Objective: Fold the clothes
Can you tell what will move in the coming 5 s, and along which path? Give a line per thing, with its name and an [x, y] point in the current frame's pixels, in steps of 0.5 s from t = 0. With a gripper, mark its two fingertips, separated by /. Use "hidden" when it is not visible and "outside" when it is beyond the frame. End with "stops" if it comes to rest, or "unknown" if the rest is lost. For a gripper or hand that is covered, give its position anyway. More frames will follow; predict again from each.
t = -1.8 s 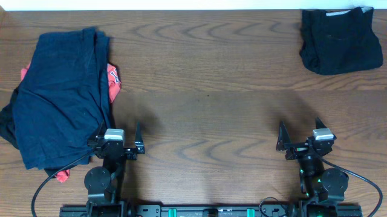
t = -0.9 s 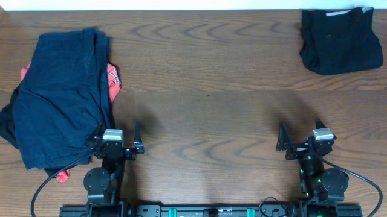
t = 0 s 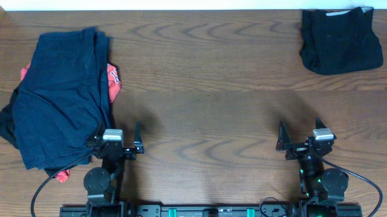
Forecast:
navy blue shorts: [64, 99] [64, 99] [64, 99] [64, 99] [64, 99] [64, 99] [64, 99] [63, 99] [82, 85] [129, 62] [170, 83]
robot's left gripper: [102, 123]/[136, 124] [102, 123]/[136, 124] [102, 123]/[136, 124] [95, 113]/[131, 114] [94, 79]/[130, 81] [91, 45]/[124, 45] [79, 65]/[108, 61] [87, 70]/[96, 69] [78, 52]/[79, 52] [128, 30]/[129, 30] [181, 53]/[182, 54]
robot's right gripper: [283, 123]/[315, 119] [283, 123]/[315, 119] [282, 121]/[316, 115] [281, 115]/[318, 103] [275, 74]/[305, 64] [269, 51]/[294, 48] [270, 56]/[295, 56] [273, 57]/[299, 56] [274, 57]/[300, 56] [274, 58]/[301, 59] [261, 68]/[284, 67]

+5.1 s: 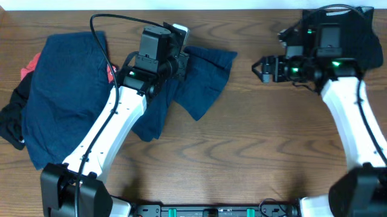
navy blue shorts: [178, 87] [178, 89] [178, 89] [170, 98] [166, 96] [167, 95] [173, 91] [195, 78] [187, 66] [186, 87] [164, 117]
robot's left gripper: [184, 54]/[185, 55] [182, 58]/[183, 58] [183, 60]/[184, 60] [176, 72]/[204, 84] [209, 92]/[236, 107] [211, 103]/[239, 105] [221, 106]/[222, 106] [179, 71]/[180, 71] [149, 70]/[150, 70] [158, 61]/[158, 61] [113, 90]/[114, 91]
robot's right gripper: [254, 67]/[276, 66] [230, 60]/[246, 53] [219, 64]/[219, 64] [226, 59]/[226, 59] [230, 55]/[230, 55] [237, 53]/[237, 53] [237, 53]/[237, 53] [265, 34]/[265, 34] [282, 40]/[282, 40] [298, 47]/[298, 47] [350, 84]/[350, 84]

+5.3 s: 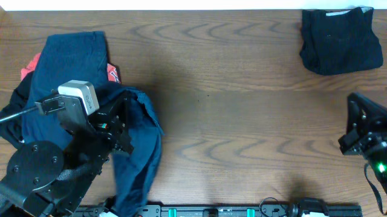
navy blue shorts: [128, 145] [164, 105] [172, 80] [167, 76] [166, 75] [164, 70] [167, 71] [200, 89] [234, 117] [238, 122] [239, 113]
robot's left gripper: [123, 93]/[124, 93] [150, 44]/[151, 44] [163, 19]/[164, 19] [155, 16]/[156, 16] [157, 7]/[158, 7] [147, 2]/[148, 2] [139, 4]/[140, 3] [144, 45]/[145, 45] [173, 94]/[174, 94] [173, 83]/[174, 84] [151, 94]/[152, 94]
robot's right gripper: [353, 94]/[353, 94] [294, 71]/[303, 70] [239, 72]/[253, 66] [212, 84]/[225, 77] [203, 83]/[218, 75] [206, 85]/[222, 80] [224, 89]/[224, 89] [294, 66]/[294, 66] [333, 107]/[333, 107] [330, 82]/[330, 82] [342, 109]/[342, 109]

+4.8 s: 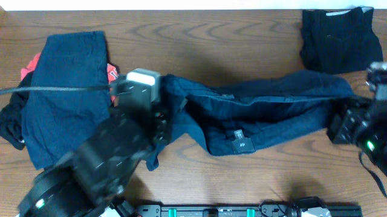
navy blue shorts: [242, 113] [234, 112] [226, 110] [215, 95] [203, 76] [201, 72] [201, 72] [201, 72] [210, 74] [222, 78] [222, 78]
robot's left gripper: [160, 86]/[161, 87] [161, 91]/[162, 92] [189, 75]/[190, 75] [173, 49]/[174, 49] [140, 22]/[165, 9] [134, 42]/[164, 36] [132, 70]/[156, 67] [137, 70]/[151, 69] [137, 70]/[151, 69] [138, 63]/[160, 62] [134, 40]/[160, 42]
robot's right gripper: [332, 93]/[332, 93] [340, 104]/[340, 104] [291, 58]/[291, 58] [265, 40]/[265, 40] [232, 12]/[247, 13] [230, 40]/[257, 41] [238, 76]/[249, 76] [247, 91]/[249, 91] [274, 93]/[274, 94] [273, 78]/[282, 81] [257, 62]/[278, 64]

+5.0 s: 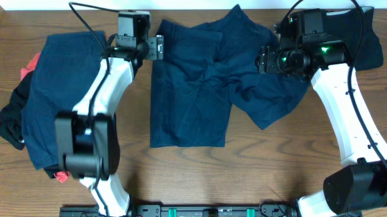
navy blue shorts: [222, 78] [221, 78] [210, 81] [185, 87] [186, 87] [186, 87] [187, 88] [187, 94] [184, 97] stops
robot's left gripper: [134, 40]/[160, 42] [146, 51]/[165, 54] [154, 62]/[154, 62] [125, 61]/[126, 61] [126, 62]/[126, 62] [126, 62]/[126, 62] [126, 62]/[126, 62] [126, 63]/[126, 62] [126, 62]/[126, 62] [117, 62]/[134, 58] [107, 49]/[131, 43]
robot's right gripper: [257, 62]/[278, 64] [251, 69]/[271, 70] [251, 74]/[267, 75] [240, 92]/[255, 92] [217, 113]/[230, 110] [220, 116]/[234, 111] [229, 114]/[229, 114] [230, 129]/[230, 129] [232, 98]/[244, 96] [236, 106]/[245, 105] [236, 96]/[246, 96]

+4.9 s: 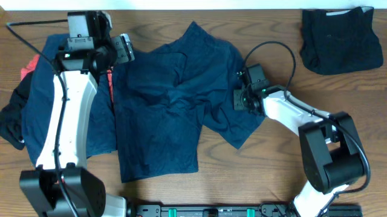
navy blue shorts: [180, 101] [198, 89] [204, 88] [204, 88] [209, 92] [204, 96] [204, 96] [202, 98] [210, 95] [220, 91] [229, 87]
robot's left gripper: [108, 51]/[131, 45] [107, 50]/[131, 44] [117, 53]/[138, 49] [126, 65]/[142, 63] [135, 80]/[135, 80] [124, 77]/[125, 77] [124, 79]/[125, 78] [126, 89]/[131, 87] [123, 93]/[135, 90] [142, 64]/[159, 65] [165, 62]/[182, 70]
robot's right gripper: [236, 101]/[245, 101] [246, 67]/[262, 70] [246, 55]/[268, 57] [231, 62]/[257, 62] [225, 93]/[251, 93] [225, 127]/[248, 127] [232, 134]/[252, 135] [234, 132]/[253, 134] [250, 109]/[267, 114] [267, 89]/[289, 94] [263, 65]/[288, 67]

